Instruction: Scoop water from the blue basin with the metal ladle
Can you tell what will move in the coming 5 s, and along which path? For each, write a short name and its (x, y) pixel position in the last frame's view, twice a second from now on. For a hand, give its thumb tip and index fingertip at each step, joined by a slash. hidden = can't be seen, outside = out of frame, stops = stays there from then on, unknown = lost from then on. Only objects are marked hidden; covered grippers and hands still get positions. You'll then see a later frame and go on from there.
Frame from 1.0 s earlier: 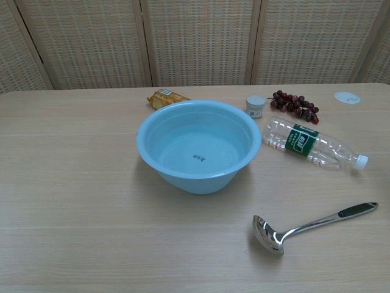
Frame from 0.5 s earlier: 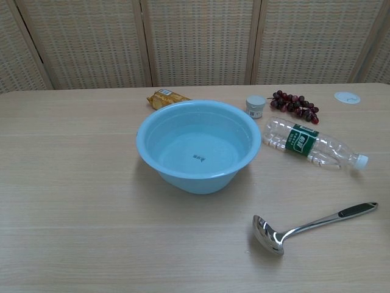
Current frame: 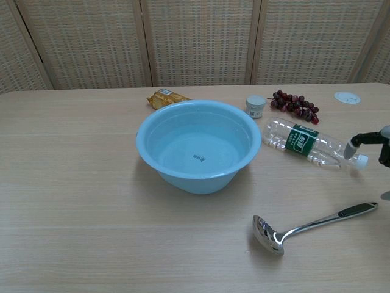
metal ladle: (305, 227) (305, 227) (305, 227) (305, 227) (304, 227) (311, 238) (326, 234) (349, 208) (329, 161) (279, 106) (217, 101)
five-fingered robot hand: (382, 197)/(347, 157) (357, 217)/(329, 194) (350, 217)/(333, 203) (347, 220)/(332, 208) (346, 218)/(334, 210) (351, 213)/(341, 207) (377, 202)/(365, 195) (389, 175)/(389, 163) (382, 128)/(379, 123) (333, 78)/(323, 73) (257, 82)/(252, 76)

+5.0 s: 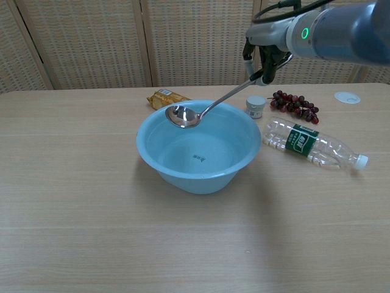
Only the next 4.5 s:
metal ladle: (217, 101) (214, 113) (213, 121) (216, 130) (218, 137) (218, 150) (224, 151) (226, 137) (215, 118) (213, 103)
five-fingered robot hand: (257, 82)/(252, 76) (251, 91)/(245, 85) (248, 97)/(241, 91) (251, 104)/(244, 100) (249, 114)/(241, 109) (247, 129)/(239, 125) (262, 126)/(255, 121) (265, 107)/(260, 101) (258, 96)/(252, 89) (256, 79)/(250, 73)

